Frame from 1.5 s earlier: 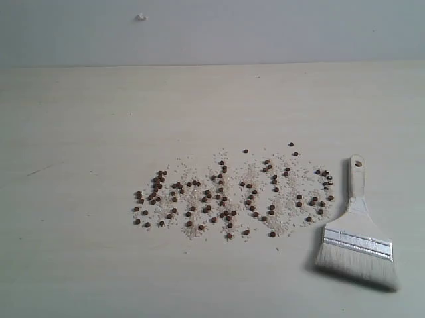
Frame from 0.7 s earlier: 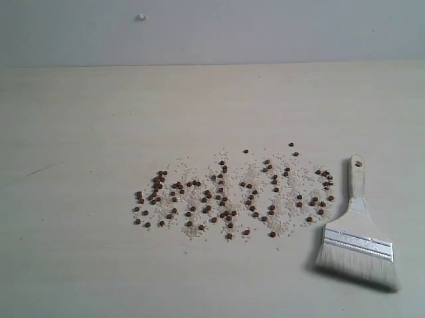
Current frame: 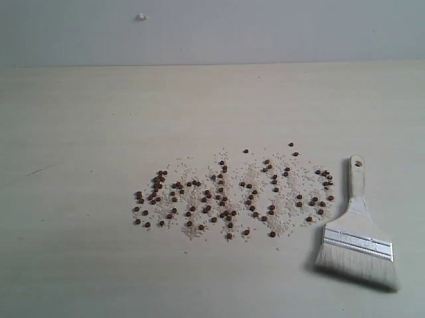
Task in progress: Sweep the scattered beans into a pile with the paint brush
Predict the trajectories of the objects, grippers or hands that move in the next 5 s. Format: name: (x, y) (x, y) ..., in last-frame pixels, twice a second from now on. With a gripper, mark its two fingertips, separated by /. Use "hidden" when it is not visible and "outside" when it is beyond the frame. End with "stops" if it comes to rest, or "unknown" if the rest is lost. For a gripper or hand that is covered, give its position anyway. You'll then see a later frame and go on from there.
white paint brush: (357, 235) (357, 235) (357, 235) (357, 235) (357, 235) (357, 235) (357, 235) (359, 236) (363, 236) (368, 233) (373, 210)
robot's right gripper: outside outside (378, 178)/(391, 180) (354, 185)/(384, 192) (329, 182)/(365, 192) (335, 197)/(372, 206) (343, 201)/(380, 208) (340, 206)/(377, 213) (347, 209)/(371, 212) (345, 210)/(367, 209) (347, 183)/(369, 181)

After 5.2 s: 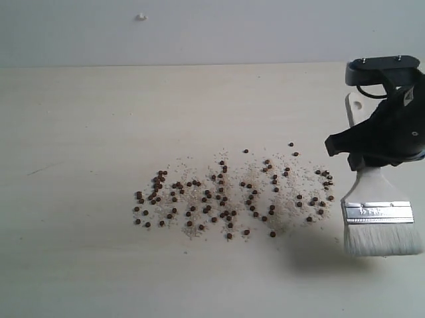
white paint brush: (376, 195) (349, 156) (313, 125) (247, 126) (218, 103) (205, 95) (201, 98) (199, 100) stops
robot's left gripper: outside outside outside outside outside (105, 87)/(105, 87) (146, 115)/(152, 112) (161, 123)/(174, 121) (177, 121)/(188, 123) (180, 118)/(194, 123) (189, 127)/(194, 129)
robot's right gripper: (349, 167)/(372, 164) (319, 112)/(341, 110) (309, 89)/(331, 91) (238, 94)/(260, 96) (205, 59)/(227, 62) (194, 73)/(215, 75) (190, 65)/(211, 68) (189, 73)/(210, 75) stops

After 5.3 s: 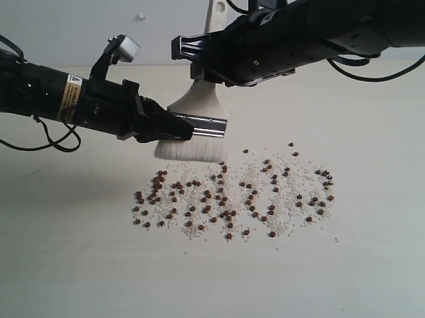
white paint brush: (198, 103) (198, 102) (182, 97) (172, 103) (162, 109) (153, 110) (150, 111) (150, 111) (150, 111) (150, 111) (155, 110)
robot's left gripper: (189, 128)/(194, 130) (189, 126)/(194, 128) (175, 121)/(178, 122) (154, 140)/(155, 142) (154, 134)/(156, 137) (140, 136)/(141, 140) (142, 134)/(143, 138) stops
robot's right gripper: (189, 74)/(210, 77) (196, 52)/(227, 51) (370, 79)/(373, 77) (295, 65)/(295, 65) (231, 60)/(231, 60) (224, 30)/(226, 28) (197, 40)/(206, 36) (164, 37)/(173, 30) (136, 33)/(147, 27) (136, 20)/(142, 18) (135, 17)/(138, 16)

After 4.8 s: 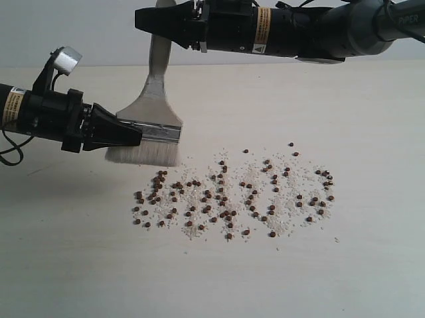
white paint brush: (149, 111) (164, 109) (229, 92) (328, 64) (339, 98) (350, 132) (350, 137) (308, 118) (256, 115) (165, 176) (147, 188)
robot's left gripper: (143, 135)/(143, 138) (141, 127)/(147, 137) (139, 120)/(144, 129) (117, 93)/(117, 93) (67, 142)/(67, 142) outside outside outside stops
robot's right gripper: (135, 17)/(138, 16) (136, 19)/(138, 19) outside outside (409, 19)/(416, 22) (404, 32)/(410, 34) (404, 24)/(410, 27) outside outside/(273, 1) (189, 88)/(197, 90) (128, 96)/(136, 98)

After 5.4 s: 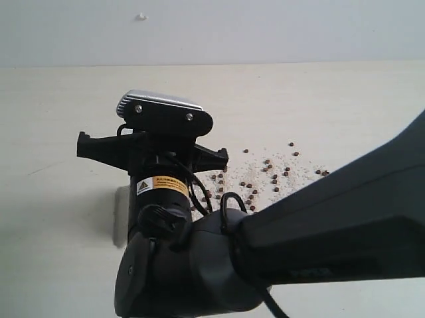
white paint brush: (136, 195) (183, 175) (200, 167) (187, 146) (161, 114) (178, 148) (204, 143) (225, 133) (223, 105) (194, 144) (210, 188)
brown beans and white grains: (234, 195) (243, 195) (249, 195) (250, 195) (250, 195) (250, 195) (257, 195) (264, 194) stops
robot's right gripper: (150, 113)/(158, 114) (188, 95)/(196, 94) (209, 86)/(216, 84) (209, 70)/(217, 70) (189, 41)/(196, 44) (199, 79)/(205, 82) (230, 73)/(237, 75) (243, 66)/(250, 67) (243, 25)/(250, 27) (217, 56)/(224, 58) (221, 113)/(228, 114)

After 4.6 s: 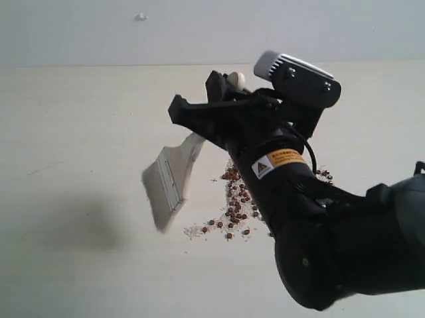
white paint brush: (182, 167) (217, 193) (237, 183) (320, 168) (400, 151) (408, 131) (393, 135) (362, 150) (320, 156) (301, 160) (299, 159)
brown beans and white grains: (264, 194) (264, 194) (268, 193) (270, 193) (270, 193) (270, 193) (270, 193) (270, 193) (264, 193) (258, 194) (255, 195)
robot's right gripper: (210, 77)/(217, 79) (225, 114)/(232, 114) (246, 107)/(253, 106) (326, 62)/(335, 62) (412, 55)/(422, 54) outside (400, 39)/(409, 38) (373, 70)/(381, 70) (335, 82)/(341, 83) (322, 91)/(327, 93) (319, 84)/(325, 86)

